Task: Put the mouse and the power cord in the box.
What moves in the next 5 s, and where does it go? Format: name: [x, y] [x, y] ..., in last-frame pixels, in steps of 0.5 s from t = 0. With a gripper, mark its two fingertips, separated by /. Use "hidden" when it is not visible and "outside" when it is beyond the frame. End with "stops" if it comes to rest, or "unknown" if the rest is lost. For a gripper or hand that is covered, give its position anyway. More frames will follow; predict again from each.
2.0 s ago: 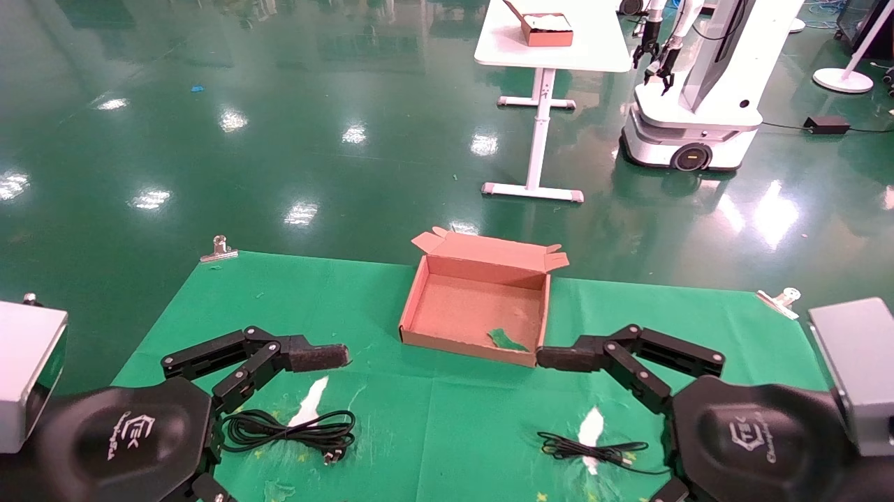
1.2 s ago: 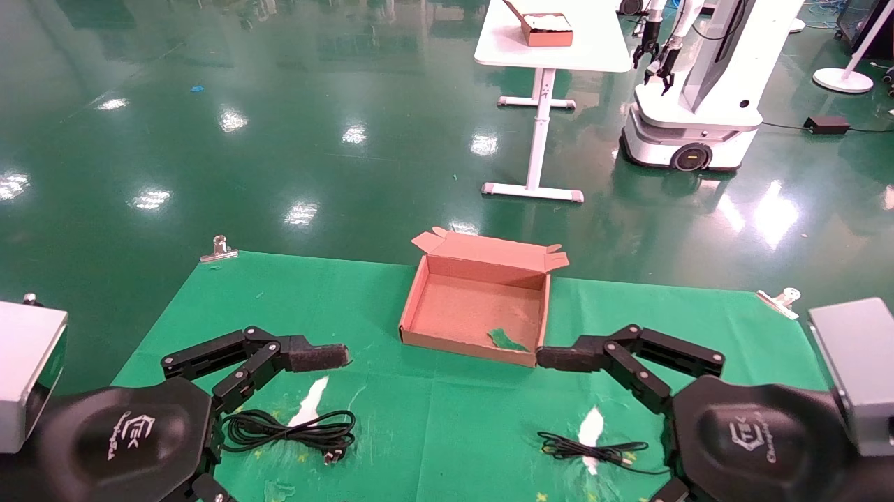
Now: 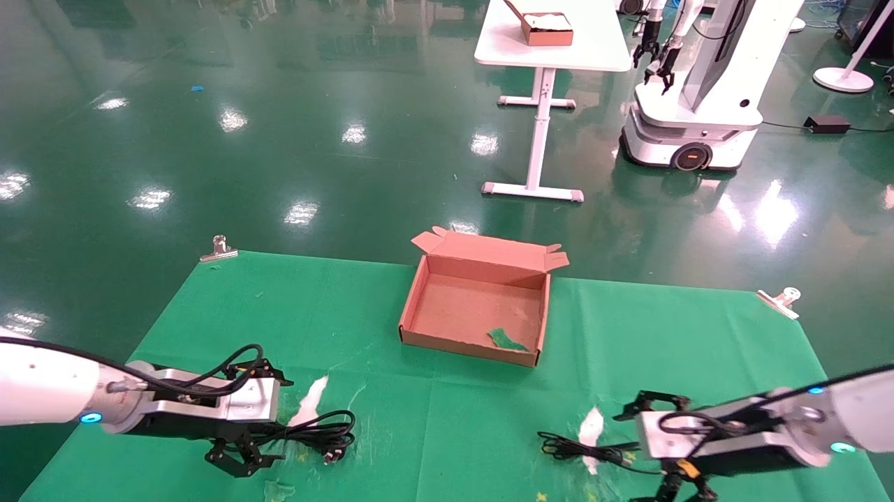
black bundled power cord: [288, 434] [288, 434] [288, 434] [289, 434] [292, 431] [299, 427] [311, 343] [346, 228] [370, 146] [412, 206] [476, 268]
black wired mouse: [668, 452] [668, 452] [668, 452] [667, 451] [666, 450] [666, 450] [697, 395] [577, 349] [486, 315] [487, 317] [492, 323]
robot's left gripper: [287, 451]/[296, 394] [276, 451]/[286, 396] [274, 450]/[286, 395] [278, 445]/[287, 400] [284, 434]/[289, 411] [287, 424]/[288, 417] [322, 336]/[320, 332] [378, 185]/[375, 183] [373, 166]/[369, 163] [407, 210]/[405, 207] [473, 271]/[471, 267]
robot's right gripper: [620, 478]/[611, 416] [609, 470]/[599, 412] [607, 464]/[598, 409] [603, 457]/[596, 416] [598, 444]/[595, 428] [598, 431]/[597, 426] [627, 331]/[627, 327] [534, 226]/[534, 222] [500, 258]/[501, 254] [516, 254]/[519, 247] [605, 205]/[614, 182]

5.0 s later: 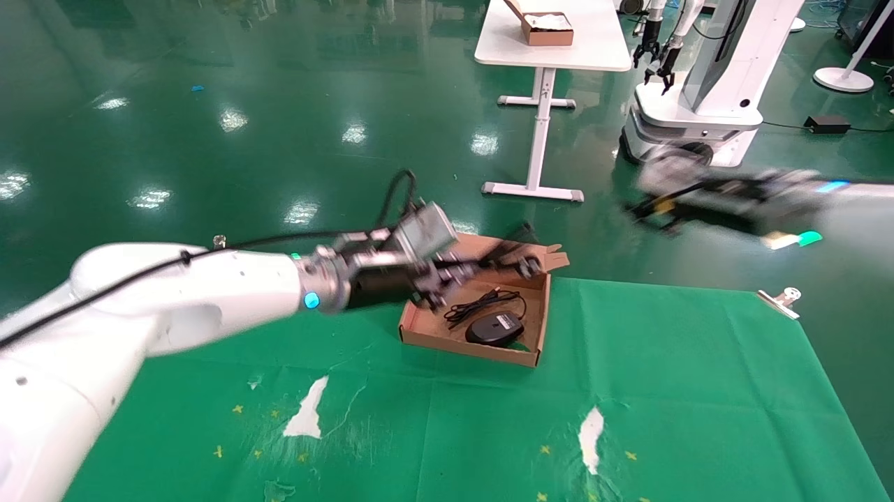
black bundled power cord: [476, 268] [510, 283] [495, 267] [480, 309] stops
robot's left gripper: [473, 271]/[471, 267] [498, 273]/[496, 270] [495, 264]/[491, 258] [493, 289]/[481, 270] [473, 315]/[448, 276] [426, 356]/[402, 292] [359, 456]/[350, 349] outside/[332, 383] outside/[334, 377] stops
robot's right gripper: [605, 205]/[614, 182] [621, 207]/[638, 163] [622, 212]/[642, 158] [599, 214]/[627, 160] [576, 228]/[609, 173] [557, 277]/[588, 212] [545, 410]/[560, 311] outside/[550, 377] [546, 484]/[552, 362] [545, 477]/[553, 358] [545, 476]/[553, 357]

